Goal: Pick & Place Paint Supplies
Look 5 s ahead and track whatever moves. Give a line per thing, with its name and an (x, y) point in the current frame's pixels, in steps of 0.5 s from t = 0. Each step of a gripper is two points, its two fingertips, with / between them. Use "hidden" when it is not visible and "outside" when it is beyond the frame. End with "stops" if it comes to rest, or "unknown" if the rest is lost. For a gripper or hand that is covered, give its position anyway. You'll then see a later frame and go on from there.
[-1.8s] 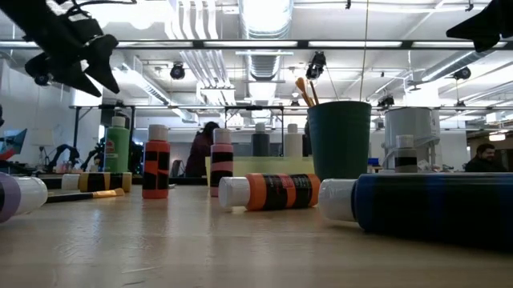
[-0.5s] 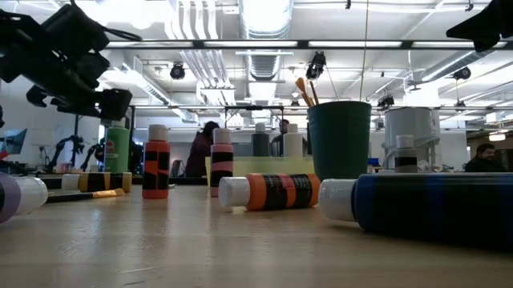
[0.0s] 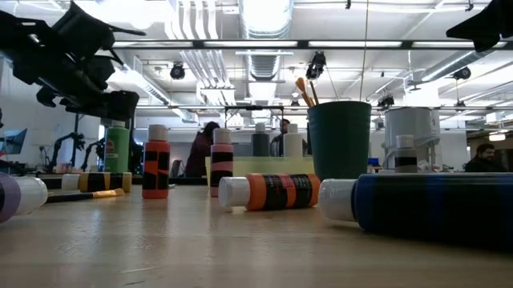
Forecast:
green paint bottle: (117, 152) (117, 152) (117, 152) (117, 152) (118, 152) (123, 150) (148, 129) (198, 104) (210, 120) (222, 137) (229, 148)
robot's left gripper: (103, 113)/(124, 117) (107, 120)/(128, 123) (111, 124)/(132, 126) (112, 124)/(131, 125) (117, 124)/(127, 124) (126, 123)/(135, 124) (144, 96)/(152, 96) (201, 80)/(207, 79) (235, 101)/(240, 99) (228, 117)/(234, 115) (233, 129)/(239, 128)

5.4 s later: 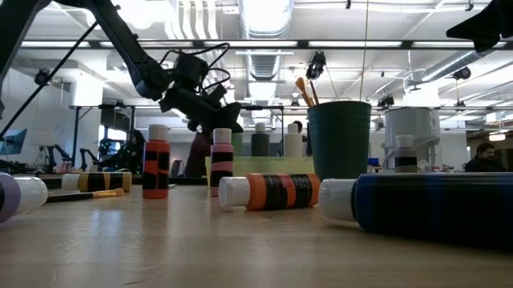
robot's left gripper: (234, 130)/(240, 129) (233, 132)/(239, 131) (230, 131)/(240, 131) (229, 118)/(239, 118) (218, 64)/(229, 60) (155, 56)/(170, 49) (155, 106)/(174, 102) (157, 136)/(175, 136) (168, 157)/(185, 155) (162, 173)/(180, 171) (162, 187)/(180, 187)

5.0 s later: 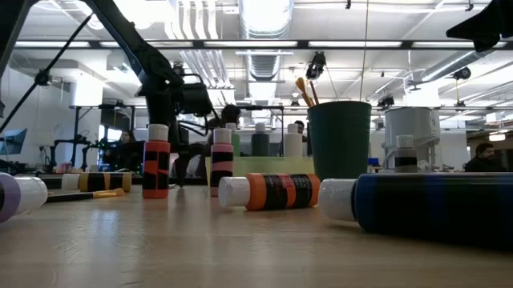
black-handled paintbrush: (169, 186) (170, 186) (174, 181) (194, 125) (217, 48) (233, 9) (236, 9) (236, 8) (237, 5) (237, 3) (243, 2)
robot's left gripper: (162, 188)/(180, 188) (168, 186)/(177, 186) (175, 184)/(175, 184) (192, 124)/(192, 124) (218, 27)/(218, 27) (237, 0)/(237, 0) (239, 3)/(239, 3) (238, 3)/(238, 3) outside stops
robot's right gripper: (446, 34)/(446, 34) (446, 34)/(446, 34) (446, 34)/(446, 34) (446, 34)/(446, 34) (446, 34)/(446, 34) (446, 34)/(446, 34) (441, 5)/(441, 5) outside outside outside outside

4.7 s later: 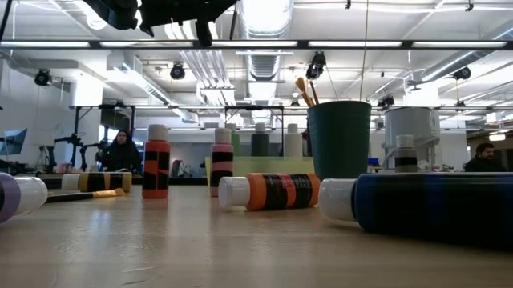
black-handled paintbrush: (237, 2) (246, 2) (255, 1) (266, 0) (275, 0) (274, 0) (286, 1) (312, 5) (339, 8) (332, 65) (325, 124)
robot's left gripper: outside outside outside outside outside outside outside (240, 2)/outside outside outside outside
robot's right gripper: outside (300, 5)/(300, 6) outside outside/(272, 0) outside outside outside outside (341, 4)/(341, 4) (330, 40)/(330, 41) (320, 52)/(320, 52)

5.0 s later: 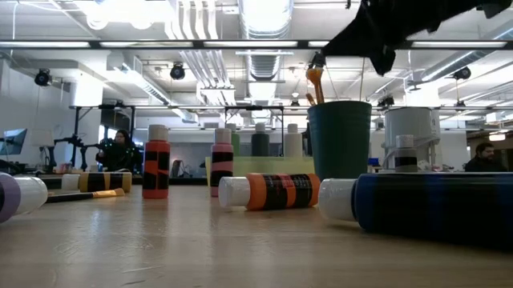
robot's left gripper: outside outside (211, 22)/(215, 16) (226, 52)/(232, 44) (208, 3)/outside (163, 17)/(164, 3) (124, 63)/(124, 53) (101, 110)/(98, 104) (109, 143)/(107, 139) (111, 154)/(108, 151) (94, 163)/(89, 160)
robot's right gripper: (320, 52)/(320, 52) outside outside outside (356, 6)/(356, 6) (366, 0)/(366, 0) stops

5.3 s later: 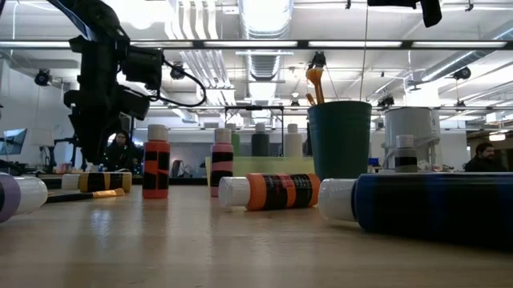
yellow paint bottle with black tape: (97, 182) (97, 182) (97, 182) (97, 182) (97, 182) (97, 182) (98, 182) (101, 182) (120, 162) (143, 136) (167, 110)
robot's left gripper: (95, 162)/(91, 160) (85, 161)/(86, 160) (85, 162)/(89, 163) (73, 166)/(71, 166) (70, 171)/(67, 172) (71, 172)/(68, 173) (70, 190)/(67, 193) (73, 185)/(72, 187) (75, 185)/(73, 187) (72, 182)/(71, 183) (152, 114)/(150, 115)

